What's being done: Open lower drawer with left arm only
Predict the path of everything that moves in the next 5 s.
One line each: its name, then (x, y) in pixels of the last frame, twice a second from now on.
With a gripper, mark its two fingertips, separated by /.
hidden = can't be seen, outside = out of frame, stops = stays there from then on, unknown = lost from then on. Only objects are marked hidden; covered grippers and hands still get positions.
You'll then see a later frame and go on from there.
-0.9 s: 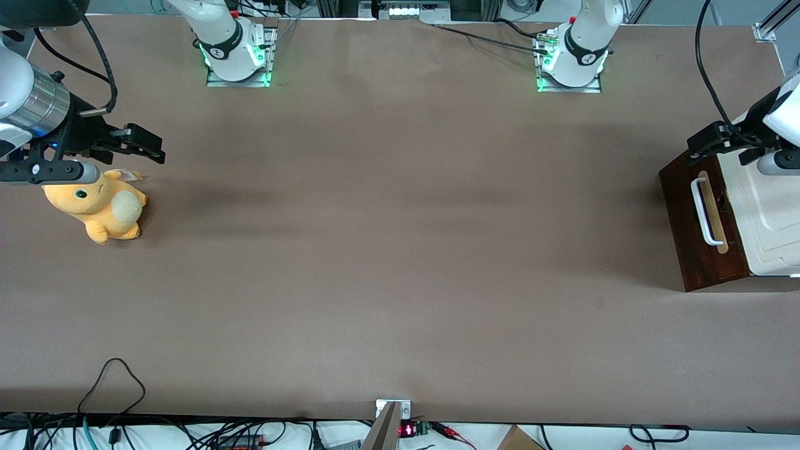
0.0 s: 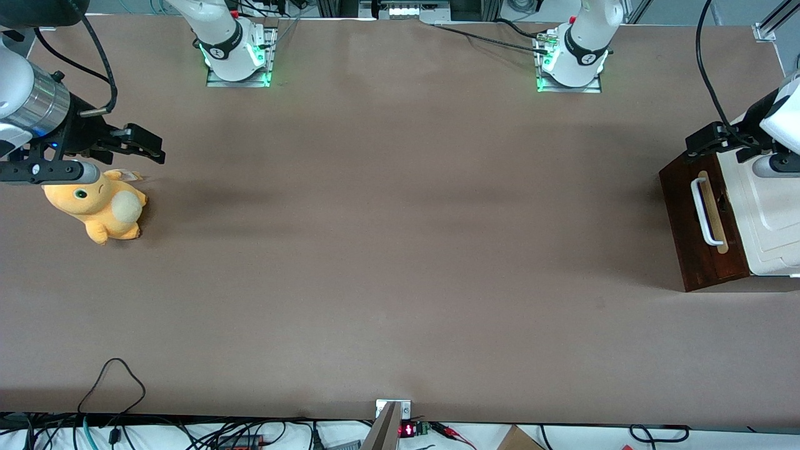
gripper: (687, 159)/(737, 159) (693, 178)/(748, 177) (678, 191)/(731, 187) (680, 197)/(726, 190) (688, 200)/(729, 198) (673, 203)/(712, 202) (668, 204)/(700, 201) (689, 202)/(717, 198) (695, 203)/(715, 201) (701, 204)/(718, 202) (703, 204)/(716, 202)

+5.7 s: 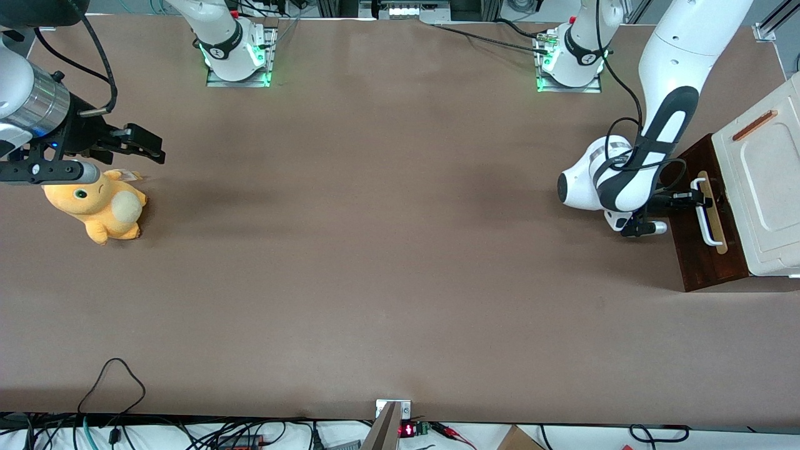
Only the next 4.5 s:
dark wooden lower drawer with white handle: (749, 212) (736, 212) (717, 213) (703, 214) (698, 214) stops
gripper: (706, 204)/(713, 203) (698, 206)/(704, 205) (671, 208)/(677, 207) (661, 209)/(667, 208) (652, 209)/(658, 208) (632, 216)/(656, 212) (620, 209)/(660, 200) (607, 192)/(655, 181) (643, 174)/(693, 174) (650, 160)/(701, 164)

